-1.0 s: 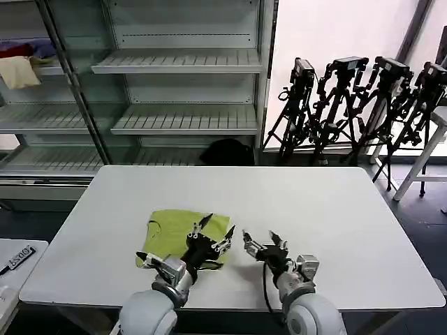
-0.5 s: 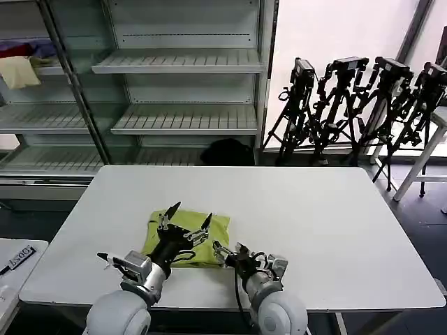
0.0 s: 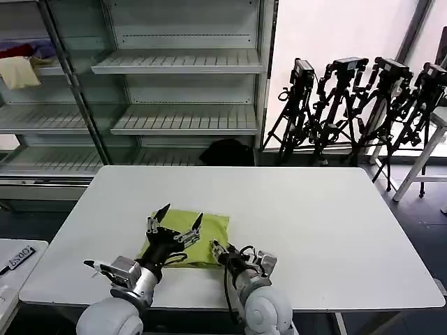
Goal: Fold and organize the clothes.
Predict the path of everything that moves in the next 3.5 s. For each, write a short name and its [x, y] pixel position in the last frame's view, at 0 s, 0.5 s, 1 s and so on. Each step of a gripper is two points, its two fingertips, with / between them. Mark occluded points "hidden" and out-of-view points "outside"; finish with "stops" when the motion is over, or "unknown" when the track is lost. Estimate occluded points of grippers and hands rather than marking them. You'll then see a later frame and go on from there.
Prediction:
folded green shirt: [185, 239] [196, 240] [209, 242] [226, 242] stops
robot's left gripper: [173, 204]/[201, 212] [170, 205]/[198, 212] [171, 209]/[199, 215] [173, 212]/[201, 218] [174, 214]/[201, 220] [165, 215]/[192, 219] [152, 215]/[177, 217] [139, 212]/[164, 214]
robot's right gripper: [218, 241]/[218, 241] [225, 240]/[225, 240] [248, 229]/[248, 229] [255, 228]/[276, 235] [265, 226]/[288, 229] [292, 219]/[319, 218] [325, 222]/[352, 218] [328, 222]/[354, 219]

